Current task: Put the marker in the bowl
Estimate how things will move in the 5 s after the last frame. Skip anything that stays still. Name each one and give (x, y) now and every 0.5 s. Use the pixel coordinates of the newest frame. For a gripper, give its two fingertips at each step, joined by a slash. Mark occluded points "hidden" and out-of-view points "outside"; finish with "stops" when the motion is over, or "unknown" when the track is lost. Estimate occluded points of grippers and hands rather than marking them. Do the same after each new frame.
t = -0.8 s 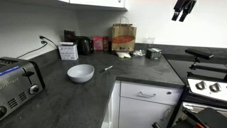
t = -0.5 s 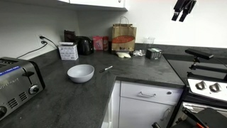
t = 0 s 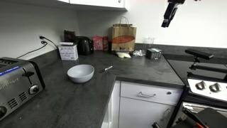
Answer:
black and white marker: (106, 69) (106, 69) (106, 69) (106, 69) (106, 69) (106, 69) (106, 69) (106, 69) (106, 69) (106, 68) (101, 62)
gripper: (166, 27)/(163, 27) (135, 39)/(136, 43) (117, 46)/(120, 50) (110, 47)/(116, 52) (108, 50)/(115, 55) (101, 61)/(108, 66) (98, 66)/(104, 70) (98, 67)/(103, 71) (100, 69)/(104, 72) (101, 70)/(102, 71) (97, 65)/(98, 65)

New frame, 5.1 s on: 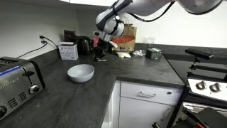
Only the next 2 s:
black and white marker: (100, 60) (90, 58) (79, 58) (78, 65) (81, 74)
gripper: (95, 61)/(96, 61) (87, 54)/(88, 55) (73, 52)/(74, 54) (73, 60)/(74, 62) (75, 60)/(78, 62)

